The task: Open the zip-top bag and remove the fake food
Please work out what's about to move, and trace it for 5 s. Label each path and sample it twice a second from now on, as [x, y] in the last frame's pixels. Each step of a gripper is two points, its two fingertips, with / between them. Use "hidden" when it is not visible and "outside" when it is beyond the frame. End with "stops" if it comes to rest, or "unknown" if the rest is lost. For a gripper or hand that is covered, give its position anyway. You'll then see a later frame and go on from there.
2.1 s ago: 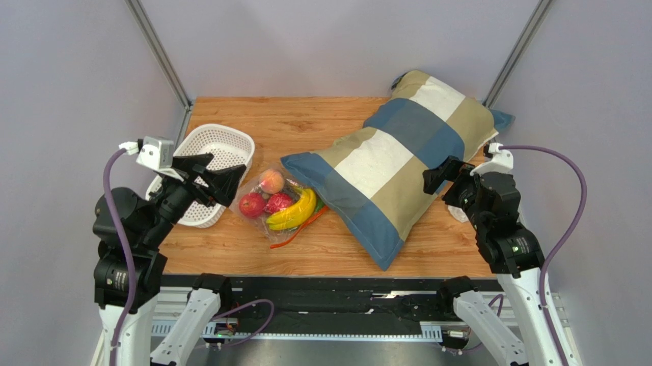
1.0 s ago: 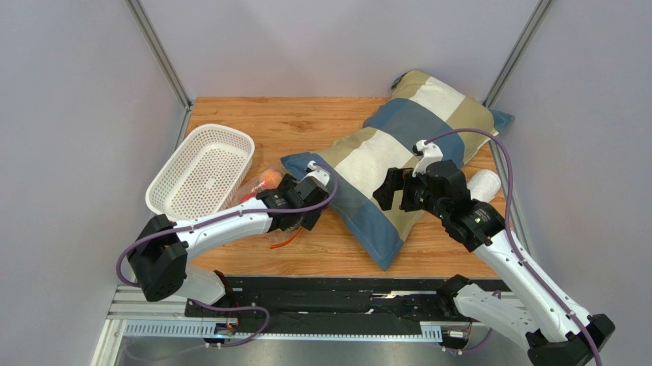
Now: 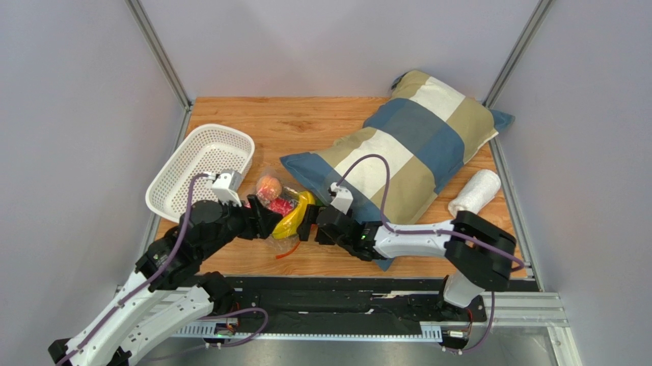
clear zip-top bag: [279, 210] [273, 205] [270, 207] [290, 232] [307, 229] [316, 229] [314, 225] [318, 227] [313, 251] [335, 254] [331, 255]
green cucumber: hidden hidden hidden [300, 206] [313, 215] [317, 214] [319, 222] hidden [327, 250] [352, 264] [346, 268]
red-yellow apple: [281, 207] [275, 202] [274, 206] [296, 234] [314, 236] [322, 235] [321, 236] [328, 237] [315, 257] [339, 265] hidden
yellow bananas: [293, 216] [288, 211] [287, 209] [283, 219] [297, 231] [305, 232] [302, 228] [308, 224] [309, 243] [338, 249] [336, 249]
round red fruit: [254, 207] [248, 202] [248, 213] [279, 258] [312, 264] [327, 260] [313, 260] [312, 260] [298, 273] [309, 275] [307, 276]
orange peach: [268, 188] [266, 180] [261, 181] hidden [282, 241] [292, 244] hidden hidden hidden [314, 240] [311, 237]
robot's left gripper: [264, 213]/[282, 214] [251, 210]/[269, 216] [247, 209]/[265, 217] [259, 203]/[278, 211] [266, 182]/[291, 184] [273, 195]/[291, 194] [302, 209]/[317, 228] [302, 203]/[326, 224] [306, 214]/[316, 220] [327, 218]/[344, 234] [369, 225]/[388, 243]
robot's right gripper: [298, 229]/[324, 231] [284, 220]/[304, 224] [292, 225]/[292, 225] [303, 209]/[303, 209] [324, 206]/[324, 206] [324, 205]/[324, 205] [318, 197]/[318, 197] [311, 202]/[311, 202] [304, 197]/[313, 203] [422, 170]/[447, 187] [438, 191]/[468, 209]

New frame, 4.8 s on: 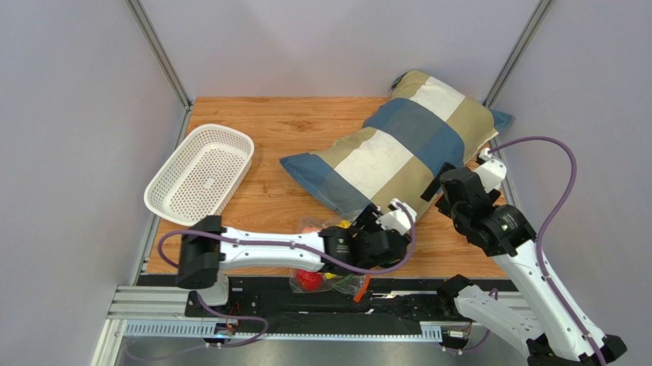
clear zip-top bag: [332, 255] [327, 255] [312, 247] [294, 265] [295, 269] [295, 269] [296, 263] [296, 258] stops
green cucumber: [348, 267] [340, 269] [293, 259] [281, 271] [280, 275] [281, 275] [282, 264] [282, 259] stops
red-yellow apple: hidden hidden [323, 257] [299, 277] [300, 282] [300, 282] [297, 277] stops
yellow bananas: [336, 250] [334, 247] [299, 249] [287, 259] [289, 261] [292, 260] [311, 254] [316, 251] [312, 249] stops
round red fruit: [309, 277] [302, 274] [318, 282] [284, 287] [285, 290] [286, 290] [290, 286] [291, 280] hidden hidden hidden
robot's left gripper: [368, 221]/[389, 240] [361, 236]/[361, 236] [306, 216]/[306, 216] [308, 242]/[308, 242] [309, 247]/[309, 247] [309, 247]/[309, 247] [317, 219]/[324, 234] [320, 227]/[320, 227] [315, 218]/[319, 227] [321, 207]/[326, 214] [322, 209]/[322, 209]
robot's right gripper: [431, 188]/[461, 205] [429, 196]/[459, 210] [359, 208]/[376, 196] [324, 232]/[324, 205] [323, 240]/[320, 216] [319, 234]/[319, 234] [320, 229]/[320, 229] [322, 236]/[321, 226] [316, 230]/[316, 230] stops

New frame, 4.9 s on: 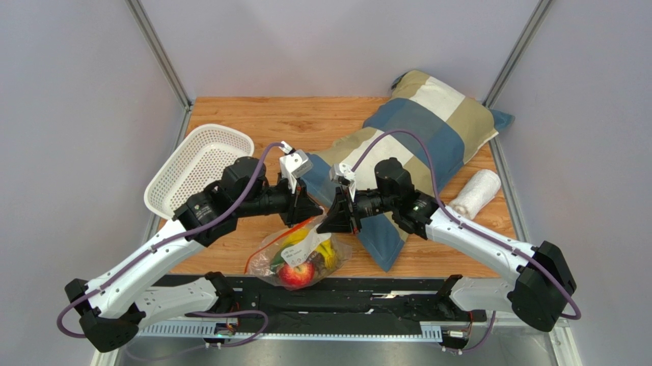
clear zip-top bag: [297, 257] [297, 256] [302, 243] [291, 237] [283, 237] [283, 239] [283, 239] [288, 239] stops
green cucumber: [282, 258] [282, 257] [286, 249] [279, 245] [272, 248] [272, 250] [272, 250] [289, 256] [299, 261] [297, 263] [283, 253]
red-yellow apple: [296, 272] [297, 271] [301, 259] [298, 251] [293, 248] [293, 250] [293, 250] [299, 250] [307, 252] [302, 254] [301, 255]
bunch of small brown fruit: [316, 261] [317, 259] [319, 246] [309, 234] [305, 230] [305, 231] [306, 232] hidden hidden hidden hidden
yellow bananas: [312, 247] [312, 245] [317, 236] [294, 226] [289, 224] [289, 225] [289, 225] [282, 236] [283, 241] [283, 240] [285, 231]
round red fruit: hidden hidden [297, 273] [290, 271] [287, 265] [286, 267] [286, 267] [286, 269] [284, 269] [284, 271] [289, 265]
robot's left gripper: [322, 209]/[322, 210] [323, 212]/[323, 212] [300, 216]/[300, 216] [258, 264]/[258, 264] [246, 238]/[255, 243] [263, 197]/[275, 202] [269, 210]/[270, 211] [279, 208]/[279, 208] [293, 207]/[293, 207] [294, 210]/[294, 210] [261, 212]/[263, 212]
robot's right gripper: [316, 230]/[316, 230] [315, 229]/[314, 224] [319, 206]/[319, 206] [301, 192]/[301, 192] [287, 194]/[287, 194] [288, 202]/[288, 202] [289, 204]/[289, 204] [294, 196]/[308, 192] [300, 207]/[318, 204] [297, 207]/[304, 206] [296, 208]/[296, 208]

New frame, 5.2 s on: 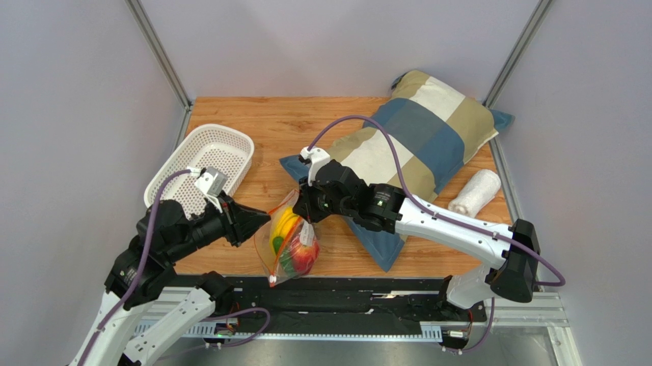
green cucumber: [278, 249] [279, 256] [278, 256] [278, 255] [263, 225] [202, 183] hidden hidden [184, 192] stops
red-yellow apple: [301, 255] [301, 256] [300, 256] [300, 254] [311, 243] [300, 247] [305, 251] stops
yellow bananas: [285, 228] [287, 227] [292, 225] [291, 224] [293, 227] [299, 221] [291, 227] [291, 229] [290, 230] [292, 229] [299, 227]
round red fruit: [290, 263] hidden [304, 266] [304, 265] [313, 250] [305, 256] hidden hidden hidden hidden [307, 264]
robot's left gripper: [268, 212]/[271, 214] [281, 226]/[281, 226] [273, 235]/[280, 235] [276, 238]/[282, 238] [260, 206]/[260, 206] [183, 174]/[183, 174] [189, 175]/[189, 175] [192, 193]/[213, 172] [265, 202]/[272, 207] [288, 227]/[292, 229] [285, 220]/[292, 222]

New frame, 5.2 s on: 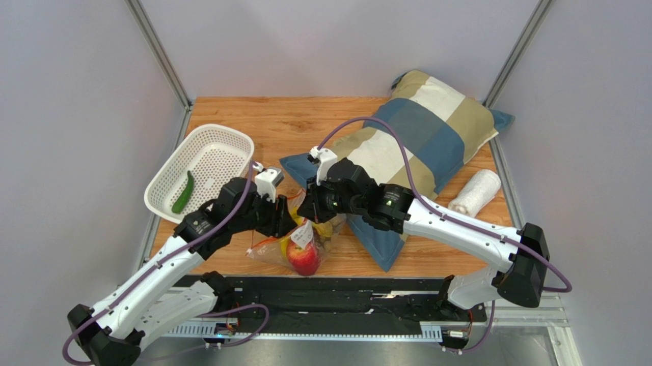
clear zip-top bag: [296, 237] [301, 233] [305, 235] [308, 249] [309, 248] [309, 247] [307, 247] [301, 245] stops
red-yellow apple: [302, 254] [309, 252] [312, 254] [318, 250] [315, 249] [300, 252] [284, 245] [249, 220] [214, 193] stops
bunch of small brown fruit: [322, 239] [327, 235] [329, 235] [319, 225] [320, 224] [316, 225] [314, 224] [311, 223] [309, 223] hidden hidden
yellow bananas: [302, 227] [307, 221] [311, 223] [308, 258] [308, 261] [305, 264] [302, 262] [295, 254] stops
round red fruit: [307, 264] [315, 260] [318, 261] [339, 258] [341, 257] [336, 260] [332, 261] stops
robot's left gripper: [286, 221]/[296, 225] [292, 232]/[300, 234] [294, 242]/[306, 244] [295, 245]/[306, 247] [296, 250]/[311, 250] [297, 255]/[314, 253] [284, 246]/[302, 244] [226, 214]/[251, 208] [199, 194]/[217, 181] [195, 194]/[216, 175] [241, 218]/[260, 210]
robot's right gripper: [298, 212]/[298, 212] [300, 208]/[300, 208] [299, 210]/[299, 210] [334, 219]/[346, 215] [335, 243]/[335, 243] [318, 249]/[318, 249] [317, 247]/[317, 247] [316, 244]/[316, 244] [317, 236]/[317, 236] [303, 239]/[316, 233] [282, 249]/[302, 236]

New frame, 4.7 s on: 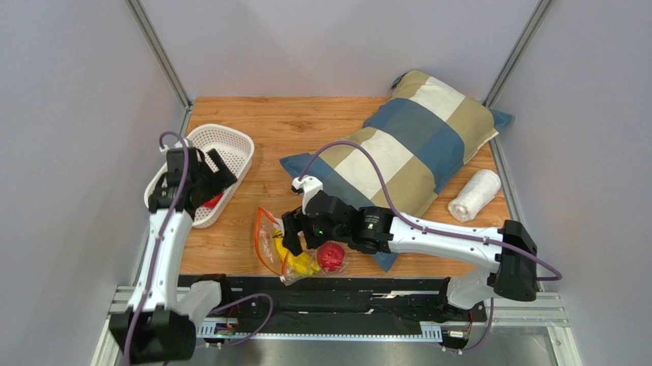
bunch of small brown fruit: hidden hidden hidden hidden hidden [290, 239] [294, 238] [288, 234] [257, 204] [217, 177] [208, 167]
yellow bananas: [295, 255] [295, 255] [295, 255] [294, 255] [289, 249] [285, 250] [290, 258] [302, 257] [299, 241] stops
round red fruit: [330, 257] [329, 257] [329, 256] [329, 255] [325, 248] [313, 236] [308, 235] [331, 249] stops
robot's left gripper: [210, 194]/[233, 178] [256, 234]/[269, 228] [272, 244]/[282, 239] [277, 239]/[285, 235] [288, 231]/[288, 231] [279, 230]/[279, 230] [285, 245]/[285, 245] [281, 250]/[281, 250] [245, 218]/[245, 218] [206, 162]/[206, 162] [192, 176]/[215, 161]
robot's right gripper: [284, 243]/[306, 230] [296, 244]/[298, 242] [296, 241]/[296, 241] [298, 239]/[298, 239] [298, 237]/[298, 237] [315, 215]/[315, 215] [309, 224]/[309, 224] [305, 225]/[305, 225] [313, 223]/[313, 223] [309, 230]/[309, 230] [307, 231]/[307, 231]

